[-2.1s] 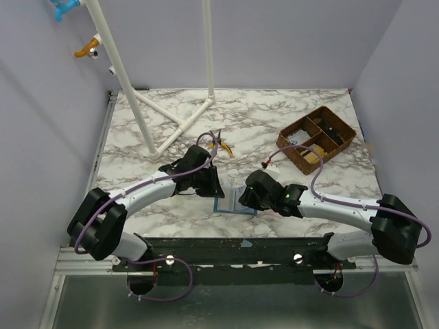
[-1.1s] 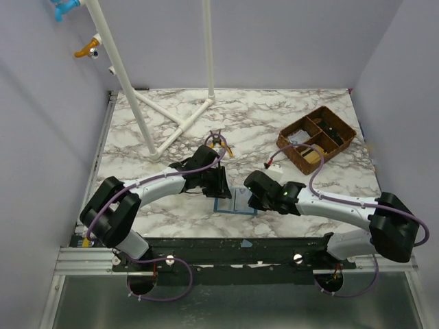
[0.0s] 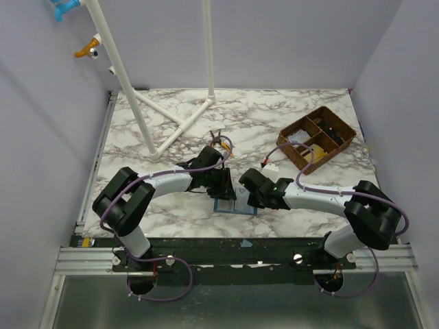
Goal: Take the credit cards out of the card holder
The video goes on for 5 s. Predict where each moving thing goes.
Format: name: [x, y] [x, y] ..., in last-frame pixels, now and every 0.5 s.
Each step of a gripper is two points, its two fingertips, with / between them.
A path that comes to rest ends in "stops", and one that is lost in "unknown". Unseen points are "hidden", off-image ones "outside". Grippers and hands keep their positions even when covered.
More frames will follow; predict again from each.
silver credit card: [242, 199] [241, 199] [241, 198] [236, 195] [231, 193] [226, 182] [229, 173] [231, 171] [236, 168] [259, 151] [283, 134]
robot's left gripper: [230, 198]/[236, 198] [234, 199]/[238, 198] [236, 200]/[237, 200] [233, 198]/[233, 198] [227, 194]/[227, 194] [221, 184]/[221, 184] [225, 172]/[225, 172] [226, 171]/[226, 171] [221, 176]/[226, 173] [206, 175]/[220, 172] [202, 178]/[218, 176]
robot's right gripper: [252, 201]/[252, 201] [250, 200]/[250, 200] [249, 200]/[249, 200] [250, 200]/[250, 200] [251, 200]/[251, 200] [238, 181]/[259, 186] [225, 171]/[240, 172] [229, 172]/[235, 173] [232, 172]/[232, 172] [250, 152]/[250, 152] [283, 130]/[283, 130]

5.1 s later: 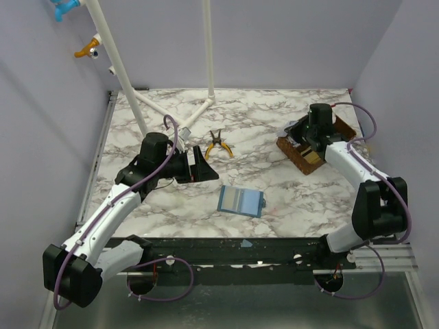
silver credit card: [288, 131] [296, 138] [298, 139] [299, 139] [299, 139] hidden [299, 139] stops
robot's left gripper: [202, 177]/[218, 175] [202, 175]/[218, 173] [202, 175]/[218, 174] [202, 175]/[218, 174] [203, 175]/[219, 174] [203, 176]/[219, 174] [202, 181]/[218, 179] [200, 186]/[217, 183] [199, 187]/[216, 184] [195, 186]/[213, 184] [194, 187]/[212, 185]
robot's right gripper: [287, 130]/[287, 130] [299, 130]/[299, 130] [295, 125]/[305, 138] [295, 119]/[308, 135] [290, 118]/[306, 134] [262, 146]/[281, 157] [237, 177]/[258, 184] [228, 199]/[251, 203] [223, 198]/[243, 200] [222, 200]/[240, 201] [227, 200]/[239, 201]

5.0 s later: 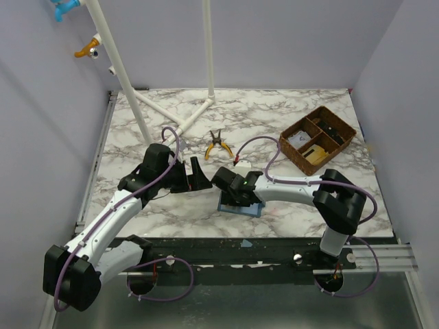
robot's left gripper: [194, 187]/[212, 185] [193, 193]/[211, 190] [211, 197]/[215, 197] [226, 191]/[226, 191] [231, 190]/[231, 190] [237, 192]/[237, 192] [245, 196]/[245, 196] [246, 196]/[246, 196] [247, 192]/[247, 192] [224, 195]/[224, 195] [220, 198]/[220, 198]
robot's right gripper: [227, 200]/[239, 201] [236, 200]/[236, 200] [238, 199]/[238, 199] [236, 200]/[237, 200] [231, 199]/[239, 200] [232, 191]/[246, 191] [240, 187]/[259, 189] [241, 188]/[260, 190] [239, 188]/[258, 191] [229, 192]/[246, 195] [224, 196]/[234, 198]

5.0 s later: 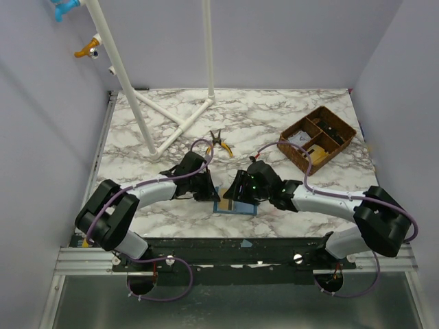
gold credit card: [226, 199] [226, 199] [227, 199] [229, 199] [229, 198] [228, 198] [229, 198] [231, 198] [234, 198] stops
robot's right gripper: [224, 196]/[233, 198] [228, 196]/[234, 198] [232, 198]/[236, 200] [235, 198]/[237, 199] [235, 198]/[236, 199] [234, 198]/[235, 199] [235, 199]/[235, 199] [239, 199]/[239, 199] [243, 199]/[243, 199] stops

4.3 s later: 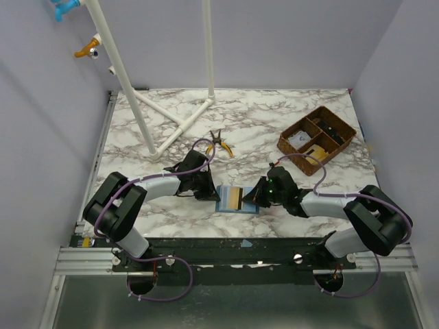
robot's left gripper: [219, 198]/[219, 198] [218, 198]/[218, 198] [218, 198]/[218, 198] [218, 198]/[218, 198] [218, 198]/[218, 198] [217, 198]/[217, 198] [219, 187]/[223, 186] [222, 187]/[232, 184] [227, 195]/[236, 193] [228, 200]/[237, 198] [232, 199]/[241, 197]
robot's right gripper: [244, 199]/[244, 199] [243, 197]/[243, 197] [244, 197]/[244, 197] [246, 196]/[246, 196] [248, 197]/[248, 197] [249, 196]/[249, 196] [249, 195]/[249, 195] [246, 189]/[247, 190] [245, 194]/[249, 196] [247, 197]/[250, 198] [249, 200]/[250, 200]

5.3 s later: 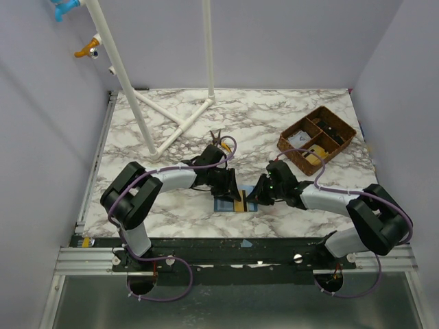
gold credit card: [240, 201] [241, 199] [241, 197] [237, 178] [239, 176] [241, 176] [259, 175] [274, 146] [286, 148] [298, 151] [310, 154]
robot's left gripper: [234, 200]/[241, 199] [239, 198]/[239, 198] [239, 194]/[239, 194] [234, 177]/[234, 177] [235, 176]/[235, 176] [228, 178]/[235, 175] [207, 166]/[225, 164] [198, 164]/[219, 162] [197, 147]/[220, 146] stops
robot's right gripper: [247, 199]/[249, 199] [247, 199]/[248, 199] [246, 188]/[258, 193] [240, 172]/[251, 176] [241, 171]/[241, 171] [244, 171]/[244, 171] [262, 169]/[262, 169] [280, 140]/[280, 140] [312, 142]/[312, 142] [321, 143]/[321, 143] [315, 133]/[332, 148]

